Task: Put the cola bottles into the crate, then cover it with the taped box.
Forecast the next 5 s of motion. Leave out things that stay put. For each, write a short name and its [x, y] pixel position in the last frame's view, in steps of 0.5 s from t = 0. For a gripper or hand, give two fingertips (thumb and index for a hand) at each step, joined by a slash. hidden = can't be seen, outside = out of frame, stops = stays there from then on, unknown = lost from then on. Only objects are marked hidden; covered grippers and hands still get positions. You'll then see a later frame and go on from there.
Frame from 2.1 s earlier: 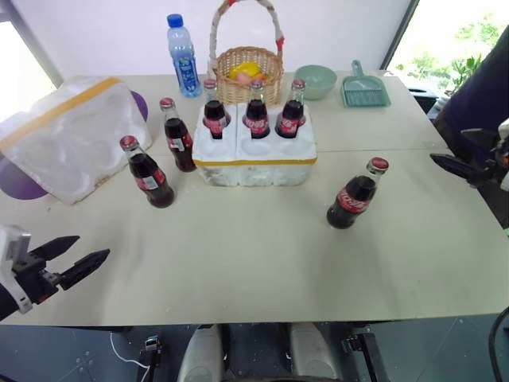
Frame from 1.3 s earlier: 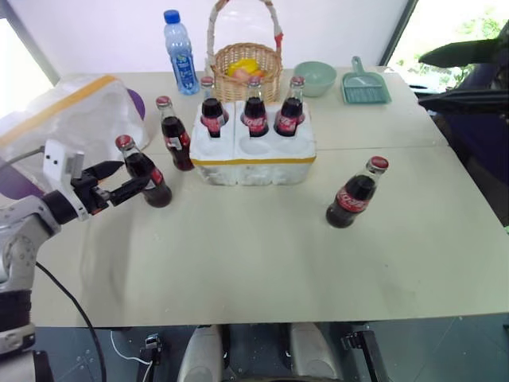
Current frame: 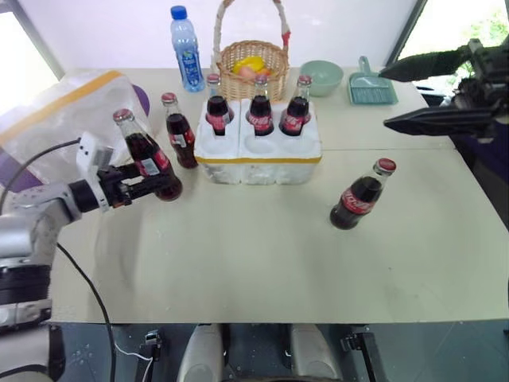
glass cola bottle: [150, 158] [191, 138] [244, 116] [272, 117] [266, 131] [270, 131] stops
glass cola bottle: [181, 133] [186, 132] [189, 131] [193, 130] [185, 131] [192, 130] [193, 130] [192, 130] [184, 120] [179, 79] [220, 109]
glass cola bottle: [360, 197] [365, 197] [369, 198] [373, 198] [363, 195] [370, 197] stops
white foam box with yellow tape: [75, 131] [79, 129] [81, 127] [87, 125] [76, 129] [86, 126] stops
left gripper: [155, 163]/[173, 180] [194, 146]/[213, 165] [245, 125]/[259, 145] [271, 128]/[285, 146] [226, 111]/[243, 135] [142, 134]/[173, 149] [169, 132]/[196, 144] [186, 125]/[207, 140] [182, 120]/[202, 135] [183, 85]/[204, 104] [218, 110]/[236, 127]
right gripper: [378, 74]/[383, 123] [381, 80]/[380, 124] [386, 85]/[378, 126] [387, 86]/[376, 124] [383, 89]/[371, 128] [371, 97]/[363, 138] [366, 100]/[359, 143] [363, 101]/[355, 144] [361, 105]/[355, 147] [361, 107]/[352, 147] [362, 109]/[350, 147]

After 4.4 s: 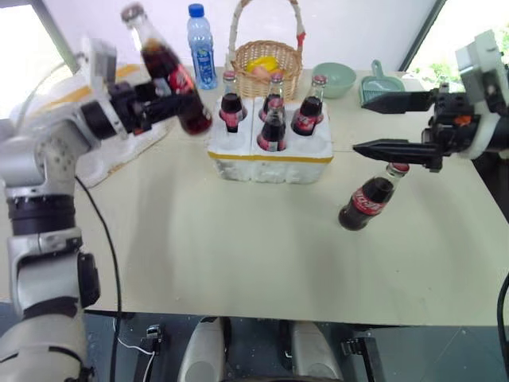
glass cola bottle: [274, 131] [271, 131] [274, 131] [271, 131] [269, 132] [269, 132] [269, 132] [267, 131] [265, 130] [265, 130] [260, 130]
glass cola bottle: [169, 73] [218, 104] [227, 127] [226, 129] [224, 131] [224, 131] [224, 131] [222, 130] [219, 129] [219, 129] [215, 129]
glass cola bottle: [371, 197] [369, 197] [371, 197] [369, 197] [365, 196] [366, 196] [365, 196] [347, 151] [322, 95] [307, 124] [300, 130]
white foam box with yellow tape: [87, 126] [83, 126] [87, 125] [84, 126] [84, 128] [85, 128] [84, 128] [81, 128] [76, 128] [76, 128] [73, 130]
left gripper: [175, 80]/[196, 99] [217, 108]/[235, 123] [222, 119]/[243, 141] [193, 65]/[215, 81] [241, 162]/[247, 198] [248, 161]/[258, 196] [253, 161]/[262, 197] [244, 155]/[255, 190] [234, 148]/[247, 183] [220, 140]/[235, 172] [133, 151]/[150, 185]
right gripper: [360, 106]/[352, 147] [362, 110]/[350, 147] [365, 106]/[351, 145] [454, 106]/[431, 142] [421, 190]/[393, 213] [387, 194]/[360, 208] [369, 191]/[341, 200] [342, 150]/[318, 160] [315, 99]/[293, 111] [312, 123]/[286, 139] [367, 107]/[349, 138]
human hand on the left: outside outside outside outside outside [486, 106]/[476, 115] [463, 102]/[457, 107] [461, 101]/[454, 106] [460, 99]/[453, 104] [458, 97]/[453, 102] [455, 89]/[450, 93]

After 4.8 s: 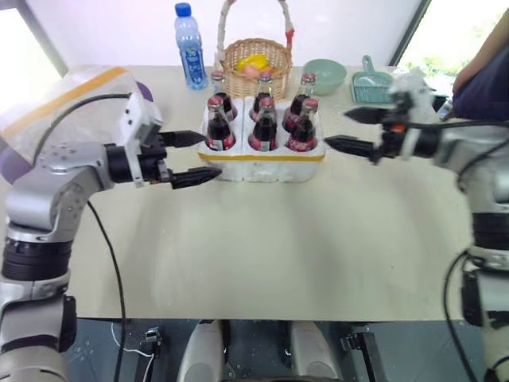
glass cola bottle: [265, 130] [254, 130] [259, 129] [262, 129] [262, 129] [263, 129] [263, 129] [264, 129] [261, 129] [266, 130] hidden
glass cola bottle: [219, 129] [208, 130] [212, 129] [215, 128] [216, 128] [217, 128] [218, 128] [218, 128] [215, 129] [220, 129] hidden
glass cola bottle: [304, 131] [293, 130] [298, 130] [301, 130] [301, 130] [302, 130] [303, 130] [303, 130] [300, 130] [305, 131] hidden
white foam box with yellow tape: [76, 128] [67, 133] [71, 130] [74, 129] [71, 128] [68, 125] [73, 115] [92, 85] [227, 20] [261, 54] [261, 76]
left gripper: [206, 138]/[223, 170] [24, 172]/[41, 208] [21, 164]/[34, 189] [26, 159]/[37, 178] [33, 160]/[44, 181] [34, 159]/[44, 183] [36, 152]/[45, 170] [50, 119]/[58, 134] [150, 22]/[156, 38] [179, 54]/[183, 67] [170, 74]/[175, 97]
right gripper: [344, 114]/[323, 140] [402, 97]/[387, 136] [396, 103]/[382, 139] [403, 106]/[386, 139] [414, 104]/[392, 136] [412, 106]/[389, 135] [410, 109]/[388, 140] [411, 113]/[389, 144] [411, 122]/[388, 151] stops
human hand on the left: [459, 92]/[454, 96] [449, 84]/[444, 89] [453, 88]/[448, 93] [464, 88]/[459, 92] outside outside outside outside outside outside outside

